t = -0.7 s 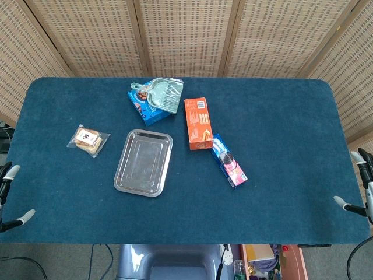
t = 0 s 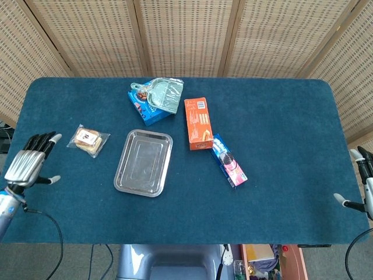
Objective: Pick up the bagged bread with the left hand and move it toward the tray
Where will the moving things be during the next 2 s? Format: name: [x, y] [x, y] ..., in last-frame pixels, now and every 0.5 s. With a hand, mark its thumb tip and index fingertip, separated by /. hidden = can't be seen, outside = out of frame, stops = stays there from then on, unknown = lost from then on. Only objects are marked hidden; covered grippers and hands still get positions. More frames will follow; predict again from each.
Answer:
bagged bread: [89, 141] [89, 141] [92, 141] [107, 144] [135, 160]
left hand: [59, 177]/[61, 135] [81, 154]/[85, 117] [88, 150]/[91, 125] [103, 154]/[109, 129] [127, 169]/[137, 144]
right hand: [335, 194]/[351, 150] [337, 190]/[356, 146] [339, 188]/[358, 145] [338, 189]/[357, 146] [341, 189]/[360, 146]

